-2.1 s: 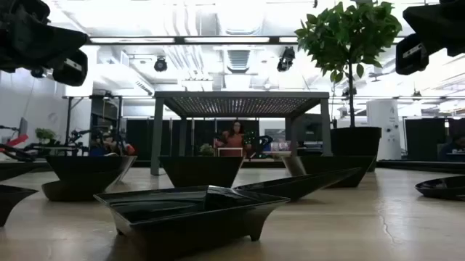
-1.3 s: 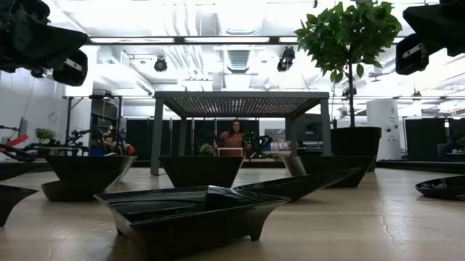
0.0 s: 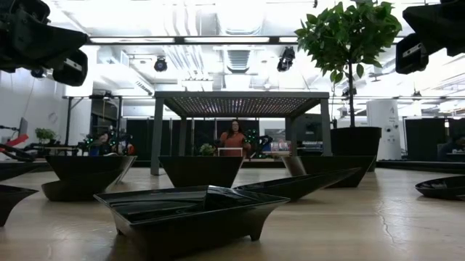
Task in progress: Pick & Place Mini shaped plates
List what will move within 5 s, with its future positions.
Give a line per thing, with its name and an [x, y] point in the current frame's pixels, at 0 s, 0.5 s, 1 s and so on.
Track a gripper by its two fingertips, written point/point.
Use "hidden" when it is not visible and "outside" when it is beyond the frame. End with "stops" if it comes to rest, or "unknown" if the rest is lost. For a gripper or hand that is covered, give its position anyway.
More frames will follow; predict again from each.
black square mini bowl: [328, 171] [328, 171] [328, 171] [328, 171] [328, 171] [328, 171] [328, 171] [327, 167] [319, 149] [303, 114] [279, 61]
robot's right gripper: [402, 15]/[402, 15] [393, 15]/[393, 15] outside [363, 27]/[358, 37] [340, 56]/[331, 65] [339, 127]/[329, 124] [343, 158]/[335, 153] [339, 152]/[339, 152] [326, 129]/[326, 129] [310, 88]/[310, 88] [286, 29]/[286, 29]

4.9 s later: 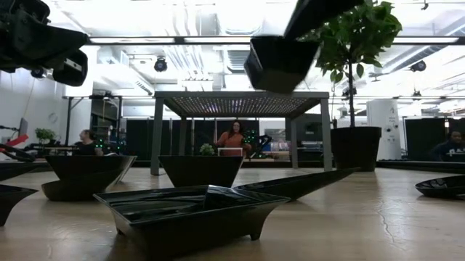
black square mini bowl: [282, 64] [268, 51] [286, 63] [288, 75] [296, 86] stops
robot's right gripper: [289, 39]/[289, 39] [275, 30]/[275, 30] [290, 47]/[290, 47] [292, 57]/[292, 57] [296, 68]/[296, 68] [298, 35]/[298, 35] outside/[383, 10] outside outside outside outside

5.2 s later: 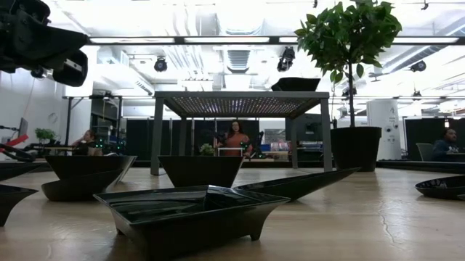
black square mini bowl: hidden hidden hidden hidden [462, 59] [460, 59] [451, 44] [428, 15] hidden hidden [299, 39]
robot's right gripper: outside outside outside outside outside outside outside outside outside outside [301, 46]/[301, 46]

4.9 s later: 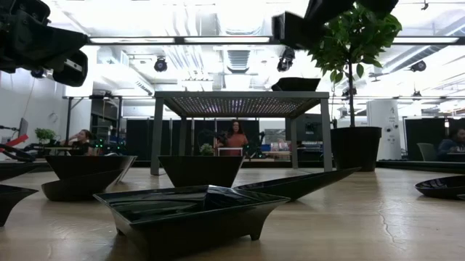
black square mini bowl: [299, 32] [298, 56] [295, 61] [296, 67] [293, 84] stops
robot's right gripper: [303, 35]/[303, 35] [302, 58]/[301, 58] [298, 62]/[298, 62] [299, 65]/[298, 64] [299, 66]/[296, 63] [296, 60]/[294, 58] [286, 39]/[283, 39] [273, 1]/[270, 4] [243, 21]/[241, 24] [233, 59]/[232, 59] [224, 56]/[224, 57]

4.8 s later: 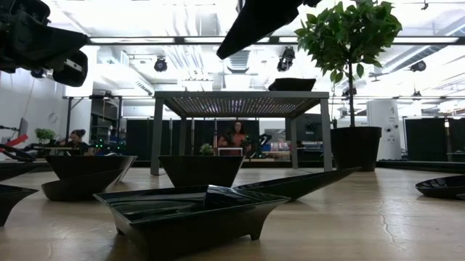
black square mini bowl: [201, 172] [201, 172] [201, 172] [201, 172] [201, 172] [201, 172] [201, 172] [201, 172] [197, 162] [208, 128] [245, 65]
robot's right gripper: [225, 57]/[224, 58] [226, 53]/[225, 54] [224, 66]/[222, 67] [224, 122]/[219, 120] [224, 135]/[219, 131] [232, 154]/[227, 150] [230, 156]/[228, 153] [231, 158]/[229, 156] [233, 172]/[232, 171] [221, 133]/[221, 133] [259, 56]/[259, 56]

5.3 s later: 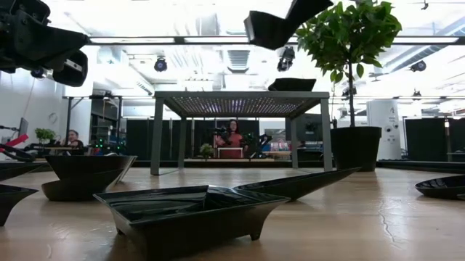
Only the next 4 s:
black square mini bowl: [270, 30] [279, 47] [288, 64] [293, 81] [292, 85] stops
robot's right gripper: [284, 32]/[284, 32] [297, 55]/[297, 55] [302, 65]/[302, 65] [302, 65]/[301, 62] [303, 55]/[302, 52] [343, 36]/[340, 38] [446, 67]/[430, 71] outside outside

